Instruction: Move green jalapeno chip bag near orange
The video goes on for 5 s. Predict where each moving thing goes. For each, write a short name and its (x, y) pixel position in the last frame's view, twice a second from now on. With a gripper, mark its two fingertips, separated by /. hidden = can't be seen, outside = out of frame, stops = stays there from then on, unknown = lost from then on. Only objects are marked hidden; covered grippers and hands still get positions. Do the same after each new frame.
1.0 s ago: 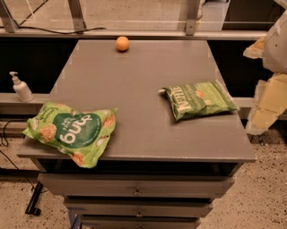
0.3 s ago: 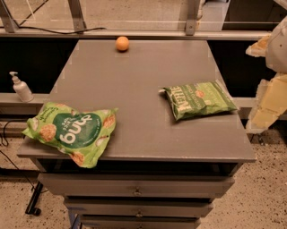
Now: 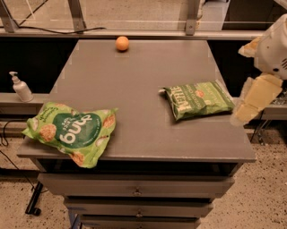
green jalapeno chip bag: (198, 100) (198, 100) (198, 100) (198, 100) (199, 98) (199, 95) (198, 92) (202, 79) (201, 76) (187, 59) (174, 44)
robot gripper: (235, 123)/(239, 51) (220, 112)/(232, 53) (212, 110)/(225, 63) (209, 113)/(219, 77) (208, 110)/(215, 88) (213, 99)/(215, 93) (215, 90)/(217, 86) (215, 70)/(216, 66) (213, 68)/(214, 64) (198, 49)/(199, 45) (183, 33)/(184, 30)

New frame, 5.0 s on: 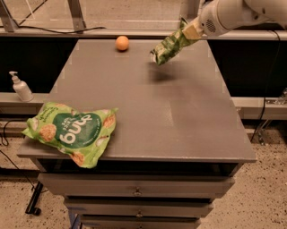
green jalapeno chip bag: (174, 44) (164, 38) (159, 32) (156, 33) (154, 35) (153, 39) (152, 42) (154, 44) (156, 47) (158, 47) (159, 47)
robot gripper: (183, 33)/(184, 30) (174, 28)/(174, 24) (167, 22)/(168, 19) (163, 23)/(164, 20) (162, 27)/(162, 23) (161, 32)/(162, 28) (161, 37)/(161, 33) (163, 40)/(164, 36) (161, 46)/(164, 39) (158, 59)/(169, 37) (170, 57)/(182, 32)

